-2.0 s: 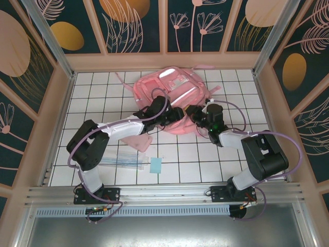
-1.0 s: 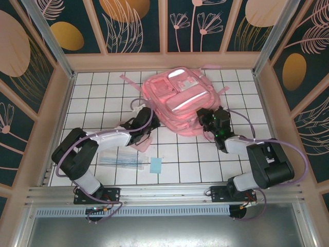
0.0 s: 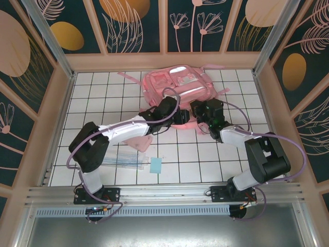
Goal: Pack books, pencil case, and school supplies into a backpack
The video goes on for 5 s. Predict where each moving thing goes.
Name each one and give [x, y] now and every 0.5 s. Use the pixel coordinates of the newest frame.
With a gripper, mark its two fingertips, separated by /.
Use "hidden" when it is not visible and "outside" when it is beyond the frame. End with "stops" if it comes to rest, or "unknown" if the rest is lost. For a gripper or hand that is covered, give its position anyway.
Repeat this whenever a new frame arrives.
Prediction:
left gripper: [189, 114]/[189, 118] [187, 117]/[186, 120] [187, 119]/[185, 120] [178, 118]/[177, 120] [170, 114]/[169, 116] [172, 112]/[171, 114] [182, 109]/[182, 111] [174, 108]/[174, 111] [156, 98]/[156, 103] [135, 87]/[134, 95] [104, 84]/[102, 92]
right gripper: [190, 104]/[191, 107] [190, 105]/[191, 108] [190, 105]/[191, 109] [195, 105]/[196, 108] [197, 101]/[198, 104] [195, 97]/[197, 101] [192, 101]/[198, 111] [191, 105]/[195, 111] [181, 106]/[185, 112] [154, 116]/[158, 124] [122, 137]/[130, 145]

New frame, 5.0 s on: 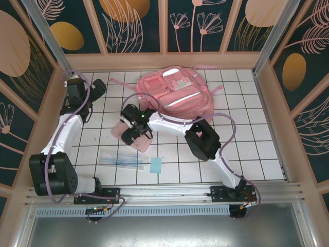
pink pencil case: [132, 136] [130, 138] [129, 139] [129, 135] [138, 112] [175, 92] [217, 102] [225, 108] [217, 110] [207, 110] [196, 107]
left gripper: [104, 84]/[102, 92] [103, 84]/[101, 92] [102, 84]/[100, 92] [103, 85]/[101, 92] [111, 85]/[109, 93] [143, 94]/[140, 102] [179, 110]/[173, 118] [187, 116]/[180, 122] [184, 110]/[180, 114] [181, 104]/[179, 106] [178, 96]/[177, 98]
right gripper: [122, 137]/[130, 145] [121, 141]/[129, 149] [121, 145]/[129, 152] [123, 142]/[131, 149] [132, 119]/[137, 126] [167, 96]/[168, 104] [207, 102]/[206, 110] [216, 107]/[214, 115] [209, 108]/[207, 116] [200, 108]/[199, 116] [189, 106]/[188, 114]

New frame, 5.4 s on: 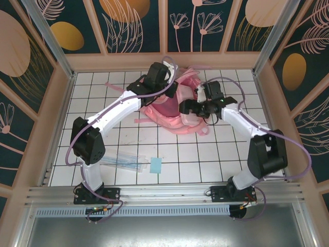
pink backpack: [173, 100] [173, 99] [172, 98] [173, 99] [170, 96] [170, 96] [169, 96] [168, 96] stops
pink pencil case: [187, 104] [179, 99] [168, 96] [169, 97] hidden hidden [161, 91] stops
clear packet of blue pencils: [123, 161] [123, 161] [123, 161] [123, 161] [123, 161] [123, 161] [123, 161] [122, 161] [121, 161] [124, 149] [131, 144]
left gripper: [176, 90]/[174, 92] [177, 87]/[175, 90] [178, 86]/[176, 89] [178, 87]/[177, 90] [175, 86]/[174, 89] [171, 81]/[170, 84] [167, 77]/[167, 79] [166, 77]/[166, 80] [165, 78]/[165, 80] [164, 77]/[164, 79] [162, 74]/[162, 77]
right gripper: [180, 104]/[180, 112] [174, 98]/[175, 106] [185, 105]/[185, 115] [177, 108]/[178, 114] [166, 105]/[168, 111] [151, 133]/[156, 140] [135, 158]/[143, 167] [128, 166]/[137, 172] [126, 168]/[131, 171] [134, 155]/[138, 158] [139, 146]/[149, 154]

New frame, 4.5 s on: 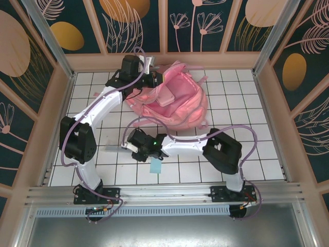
clear packet of blue pencils: [124, 149] [131, 144] [130, 144] [129, 143] [133, 138] [152, 116] [178, 107] [169, 96] [155, 91] [159, 93] hidden
left gripper: [164, 77]/[164, 79] [162, 74]/[162, 77] [162, 74]/[162, 77] [162, 74]/[162, 77] [162, 74]/[162, 77] [162, 74]/[162, 76] [162, 74]/[162, 76] [163, 74]/[163, 76] [160, 73]/[160, 75] [162, 72]/[162, 75] [151, 72]/[150, 80]
right gripper: [134, 155]/[138, 158] [139, 146]/[149, 154] [142, 150]/[150, 155] [145, 147]/[149, 150] [151, 141]/[155, 144] [174, 127]/[176, 130] [194, 121]/[196, 123] [184, 106]/[186, 109] [163, 97]/[167, 102] [171, 103]/[173, 112] [166, 110]/[169, 118]

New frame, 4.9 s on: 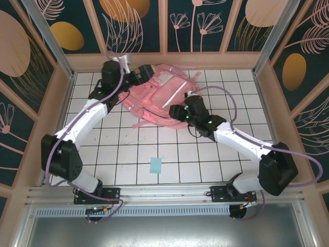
pink backpack: [161, 96] [163, 96] [168, 102] [171, 105] [170, 104] [168, 101] [166, 97] [163, 94] [161, 95] [159, 98] [160, 99]
left gripper: [154, 67]/[153, 76] [140, 90]/[137, 98] [141, 101]/[139, 105] [141, 108]/[140, 110] [141, 110]/[140, 112] [141, 113]/[140, 115] [139, 110]/[138, 112] [138, 102]/[137, 104] [140, 102]/[137, 109] [143, 104]/[138, 116] [147, 107]/[143, 115]
right gripper: [170, 109]/[172, 118] [152, 112]/[155, 120] [149, 117]/[151, 122] [146, 120]/[148, 123] [147, 121]/[148, 124] [151, 123]/[152, 126] [160, 120]/[161, 123] [183, 114]/[183, 117] [173, 113]/[174, 117] [154, 114]/[155, 118] [161, 117]/[161, 120]

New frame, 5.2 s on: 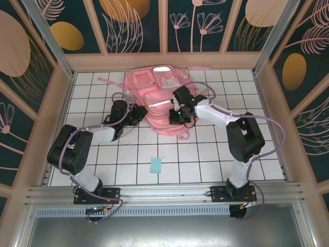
pink backpack: [161, 99] [157, 98] [176, 102] [174, 99] [174, 98] [178, 95] [188, 93] [179, 93] [171, 96] [174, 98] [174, 99]
left gripper: [148, 109]/[147, 112] [145, 108]/[144, 110] [151, 84]/[143, 96] [142, 92]/[134, 105] [146, 107]/[143, 112] [146, 107]/[144, 112] [137, 100]/[133, 108] [147, 96]/[137, 113] [150, 101]/[141, 116] [152, 104]/[145, 114] [150, 100]/[142, 111]
right gripper: [170, 118]/[170, 121] [182, 109]/[184, 112] [168, 118]/[169, 122] [154, 111]/[155, 115] [153, 117]/[154, 120] [176, 115]/[177, 118] [198, 103]/[199, 107] [179, 100]/[180, 104] [167, 103]/[168, 108] [172, 106]/[173, 113] [174, 96]/[175, 104]

